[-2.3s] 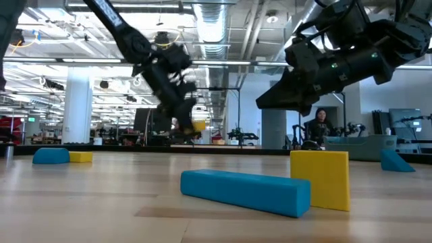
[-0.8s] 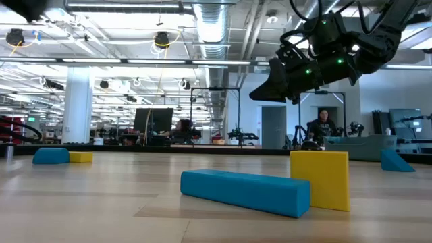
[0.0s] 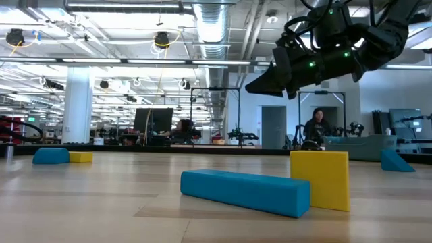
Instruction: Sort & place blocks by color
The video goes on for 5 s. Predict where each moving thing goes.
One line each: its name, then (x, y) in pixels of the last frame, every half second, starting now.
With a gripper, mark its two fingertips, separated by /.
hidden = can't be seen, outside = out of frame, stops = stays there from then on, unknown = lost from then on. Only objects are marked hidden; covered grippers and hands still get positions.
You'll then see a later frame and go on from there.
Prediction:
blue half-round block: (51, 156) (51, 156) (51, 156) (51, 156) (51, 156) (51, 156) (51, 156) (51, 156) (49, 156) (40, 157) (40, 157)
robot's left gripper: outside outside outside (43, 91)/(43, 91) (60, 124)/(48, 133) (79, 131)/(69, 137) (70, 141)/(75, 146) (73, 140)/(83, 146) (80, 140)/(66, 149) (74, 156)/(60, 165) (65, 162)/(64, 163)
robot's right gripper: (245, 87)/(247, 89) (245, 86)/(247, 89) (244, 85)/(246, 88) (244, 85)/(246, 87) (245, 86)/(247, 89) (245, 89)/(247, 91) (246, 91)/(248, 93) (246, 91)/(248, 93) (247, 96)/(249, 98) stops

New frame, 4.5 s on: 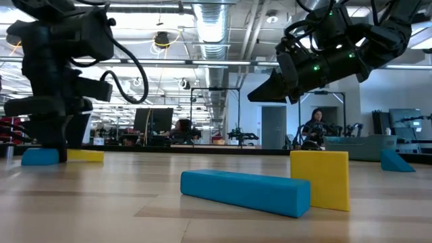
long yellow block: (82, 155) (82, 157) (79, 150) (49, 118) (2, 104) hidden hidden hidden hidden hidden hidden
robot's left gripper: (74, 156)/(60, 165) (65, 162)/(64, 163) (71, 157)/(73, 158) (36, 114)/(38, 114) outside outside outside outside outside outside (9, 48)/outside
robot's right gripper: (247, 96)/(249, 98) (247, 97)/(249, 99) (248, 99)/(250, 101) (250, 96)/(251, 100) (254, 84)/(255, 88) (257, 92)/(258, 96) (258, 93)/(260, 97) (258, 94)/(260, 98) (259, 99)/(261, 102) (262, 92)/(263, 96) (297, 61)/(288, 72)

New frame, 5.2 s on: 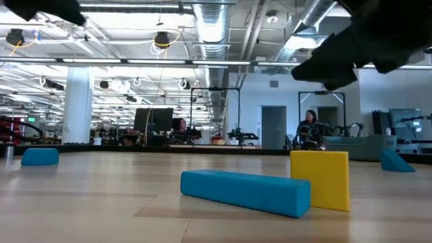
yellow cube: (320, 180) (320, 180) (320, 180) (323, 181) (321, 173) (314, 171) (315, 174) (321, 177) (322, 178) (305, 169) (284, 154)
robot's left gripper: (86, 24)/(81, 13) (126, 71)/(120, 62) (147, 76)/(146, 67) (145, 79)/(143, 68) (141, 88)/(138, 80) (140, 89)/(138, 81) (140, 89)/(138, 81) (140, 90)/(138, 82) (140, 89)/(138, 82) (140, 89)/(138, 82) (149, 54)/(141, 42)
robot's right gripper: (313, 55)/(292, 74) (307, 103)/(275, 122) (309, 120)/(273, 135) (337, 130)/(285, 138) (340, 162)/(278, 165) (339, 175)/(288, 175) (305, 154)/(275, 158) (331, 148)/(268, 153) (345, 119)/(273, 132) (346, 175)/(281, 173) (272, 140)/(256, 145)

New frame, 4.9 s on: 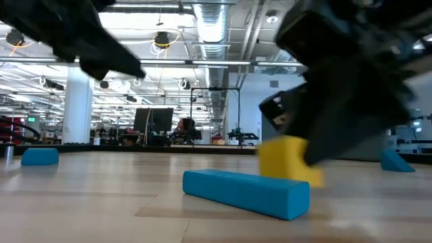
yellow cube: (291, 163) (254, 120) (218, 78) (181, 36) hidden hidden hidden hidden hidden hidden hidden
robot's left gripper: (145, 75)/(139, 66) (144, 11)/outside (203, 18)/(196, 31) (206, 36)/(201, 43) (201, 31)/(198, 35) (129, 52)/(130, 49) outside outside outside (46, 60)/(52, 58) (71, 73)/(84, 75)
robot's right gripper: (295, 157)/(275, 160) (196, 26)/(189, 43) (193, 8)/(186, 30) (195, 17)/(187, 38) (193, 11)/(182, 43) (190, 87)/(192, 98) (200, 87)/(202, 93) (197, 77)/(198, 83) (181, 70)/(182, 81) (105, 96)/(117, 103) (53, 118)/(68, 121)

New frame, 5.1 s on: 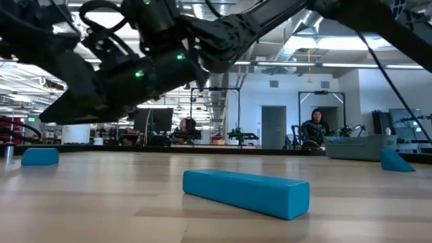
blue half-round block: (40, 157) (40, 157) (56, 157) (72, 158) (112, 159) (157, 161) (161, 162) (162, 162) stops
robot's left gripper: (69, 79)/(82, 82) (75, 76)/(87, 76) (80, 71)/(92, 72) (74, 78)/(86, 81) (75, 86)/(85, 88) (75, 88)/(84, 90) (78, 87)/(87, 88) (81, 85)/(90, 86) stops
robot's right gripper: (46, 117)/(61, 120) (56, 109)/(67, 112) (44, 133)/(52, 134) (66, 157)/(73, 157) (134, 149)/(136, 150) (158, 139)/(160, 141) (177, 130)/(179, 133) (156, 167)/(160, 168) (180, 153)/(186, 153) (165, 137)/(192, 144) (150, 148)/(183, 155)

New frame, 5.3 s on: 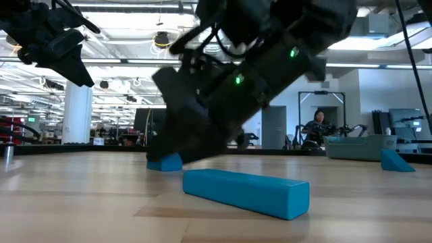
blue half-round block: (165, 161) (182, 160) (264, 99) (372, 74) hidden hidden hidden hidden hidden hidden hidden
robot's left gripper: (83, 84)/(92, 85) (85, 83)/(93, 85) (119, 67)/(127, 68) (172, 73)/(177, 74) (209, 38)/(210, 32) (216, 37)/(217, 29) (213, 49)/(213, 42) (212, 52)/(214, 44) (211, 56)/(214, 50) (207, 67)/(210, 61) (205, 72)/(208, 67)
robot's right gripper: (150, 158)/(174, 164) (174, 164)/(183, 163) (254, 106)/(257, 105) (365, 80)/(363, 78) outside outside outside outside outside (395, 154)/(404, 145) (387, 173)/(398, 171)

